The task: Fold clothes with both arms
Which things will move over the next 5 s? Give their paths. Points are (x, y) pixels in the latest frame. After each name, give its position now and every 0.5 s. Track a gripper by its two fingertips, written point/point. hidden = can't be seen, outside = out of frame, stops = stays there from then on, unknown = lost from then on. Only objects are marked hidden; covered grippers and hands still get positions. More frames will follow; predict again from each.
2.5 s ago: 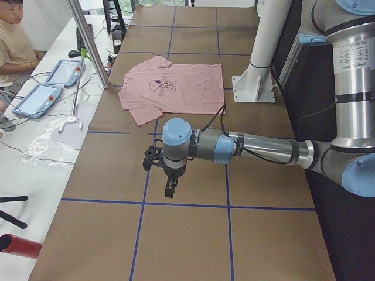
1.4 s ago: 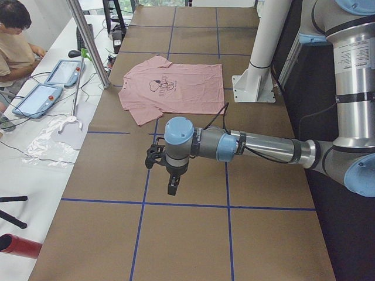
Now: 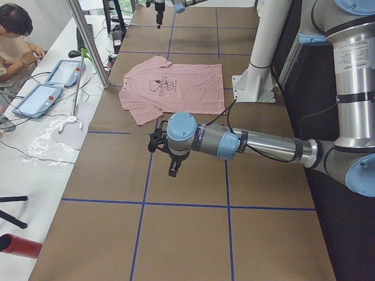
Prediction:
robot's left gripper: (174, 172)/(181, 153) (171, 170)/(179, 152) (170, 171)/(178, 152) (169, 170)/(178, 151) (169, 169)/(178, 150) (170, 169)/(179, 150) (171, 168)/(180, 149) (171, 168)/(179, 149) (157, 161)/(165, 143) (144, 146)/(150, 131) (138, 130)/(143, 117)
robot's right gripper: (160, 29)/(162, 26) (154, 50)/(157, 46) (154, 57)/(157, 53) (157, 58)/(159, 54) (158, 57)/(159, 56) (157, 57)/(157, 57) (154, 64)/(154, 64) (151, 68)/(152, 68) (149, 68)/(152, 65) (152, 56)/(156, 53) (157, 47)/(161, 44)

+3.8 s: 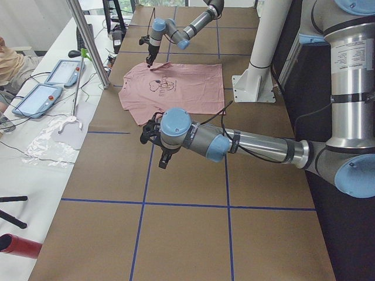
robot's left gripper: (164, 163)/(172, 144) (146, 151)/(153, 134) (138, 135)/(143, 121) (137, 128)/(141, 117) (138, 128)/(140, 120) (138, 128)/(141, 120) (140, 125)/(141, 123) (141, 115)/(141, 115) (152, 101)/(152, 100) (152, 98)/(152, 98) (148, 96)/(148, 95)
robot's right gripper: (150, 68)/(152, 67) (151, 62)/(155, 58) (155, 49)/(159, 46) (159, 45)/(163, 43) stops

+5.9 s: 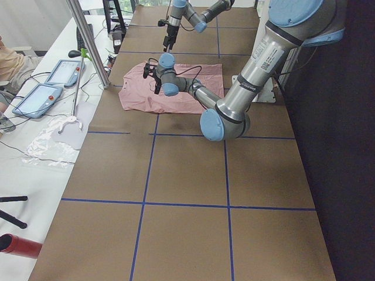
robot's left gripper: (156, 93)/(159, 80) (168, 90)/(170, 77) (172, 93)/(172, 79) (173, 93)/(172, 80) (172, 93)/(172, 80) (171, 94)/(171, 80) (174, 95)/(173, 81) (203, 105)/(199, 93) (221, 114)/(216, 104) (226, 117)/(221, 109) (225, 117)/(222, 111)
robot's right gripper: (166, 53)/(171, 51) (194, 63)/(200, 61) (213, 68)/(218, 65) (218, 67)/(223, 64) (219, 67)/(223, 64) (220, 67)/(221, 65) stops

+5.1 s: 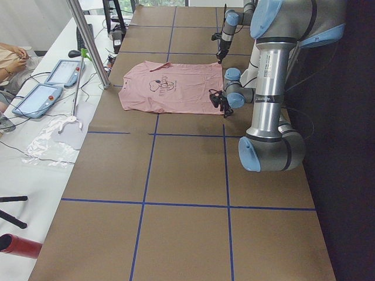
pink printed T-shirt: (173, 88) (173, 88) (173, 88) (175, 89) (174, 90) (168, 90) (162, 90) (157, 90) stops
robot's left gripper: (225, 117)/(222, 111) (225, 116)/(222, 112) (225, 111)/(225, 111) (236, 101)/(236, 101) (212, 95)/(212, 94) (173, 98)/(173, 98) (148, 105)/(148, 105) (140, 109)/(140, 108) (137, 113)/(137, 113) (137, 113)/(137, 111) (137, 109)/(137, 106)
robot's right gripper: (220, 64)/(220, 64) (220, 64)/(220, 64) (220, 64)/(220, 64) (222, 59)/(222, 59) (208, 55)/(208, 55) (177, 60)/(177, 60) (155, 59)/(155, 59) (149, 60)/(149, 60) (147, 63)/(147, 63) stops

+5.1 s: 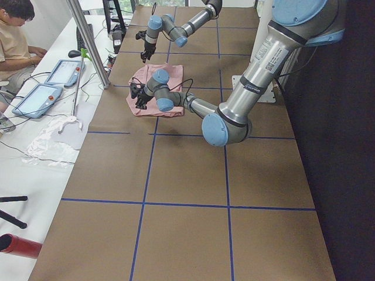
pink printed T-shirt: (156, 91) (156, 91) (156, 91) (156, 91) (157, 90) (158, 90) (174, 86) (190, 81) (201, 78) stops
robot's left gripper: (138, 108)/(137, 105) (141, 107)/(140, 104) (141, 106)/(141, 103) (141, 106)/(141, 102) (141, 106)/(141, 102) (141, 105)/(141, 102) (142, 101)/(142, 98) (151, 96)/(151, 90) (173, 95)/(172, 89) (189, 104)/(185, 97) (194, 107)/(190, 101)
robot's right gripper: (146, 64)/(149, 61) (167, 63)/(172, 61) (174, 67)/(180, 64) (177, 68)/(182, 65) (182, 68)/(183, 67) (186, 66)/(186, 66) (208, 61)/(208, 61) (235, 61)/(235, 61) (229, 58)/(232, 55) (211, 50)/(218, 48) (210, 51)/(217, 48)

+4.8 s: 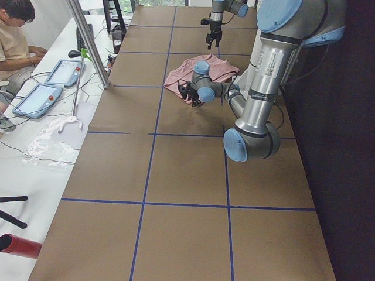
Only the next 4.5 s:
pink printed T-shirt: (201, 78) (201, 78) (201, 78) (201, 78) (197, 80) (192, 82) (184, 85) (177, 88) (174, 89) (172, 91)
robot's left gripper: (193, 106)/(189, 100) (195, 107)/(192, 102) (197, 104)/(194, 98) (198, 107)/(195, 102) (195, 106)/(195, 105) (180, 102)/(180, 102) (151, 94)/(151, 94) (135, 98)/(135, 98) (142, 94)/(142, 89) (152, 89)/(151, 83)
robot's right gripper: (210, 50)/(217, 48) (209, 51)/(216, 49) (208, 51)/(216, 49) (208, 52)/(215, 49) (208, 52)/(215, 49) (208, 51)/(215, 49) (204, 49)/(212, 48) (201, 49)/(209, 48) (200, 62)/(208, 60) (205, 76)/(211, 73)

